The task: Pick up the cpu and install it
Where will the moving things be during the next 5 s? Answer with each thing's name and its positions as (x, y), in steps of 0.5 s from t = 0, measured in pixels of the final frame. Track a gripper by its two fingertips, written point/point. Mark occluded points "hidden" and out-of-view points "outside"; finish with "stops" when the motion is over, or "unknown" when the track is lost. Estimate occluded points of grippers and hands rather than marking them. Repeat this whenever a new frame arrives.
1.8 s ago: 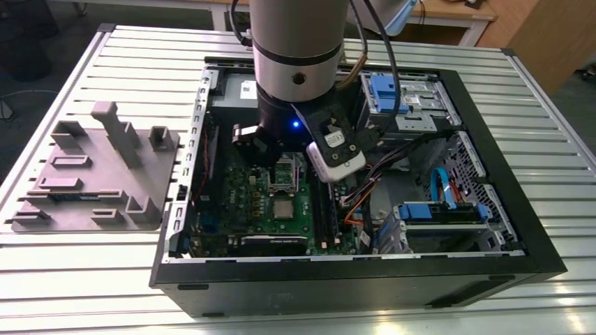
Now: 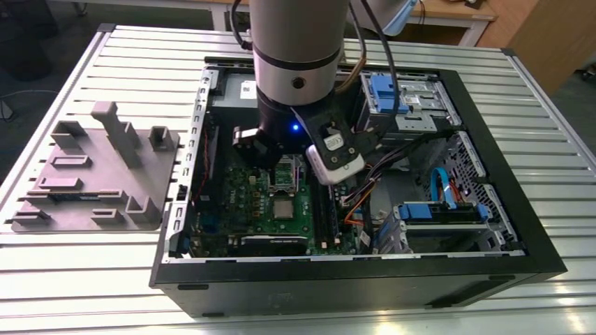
gripper: (309, 182)/(278, 184) (309, 183)/(278, 184) (309, 183)/(278, 185) (309, 185)/(278, 186) (308, 186)/(278, 187) (308, 187)/(278, 189) (308, 189)/(278, 190) (308, 190)/(278, 191) (308, 192)/(278, 192) stops

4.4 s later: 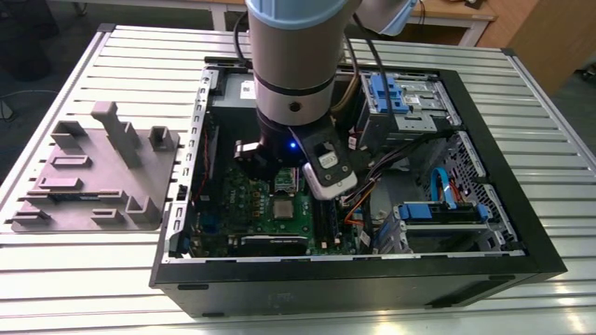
gripper: (308, 192)/(278, 193) (308, 195)/(278, 195) (308, 197)/(278, 197) (307, 198)/(278, 199) (307, 199)/(278, 199) (307, 200)/(278, 201) (307, 201)/(278, 202) (307, 202)/(278, 202) stops

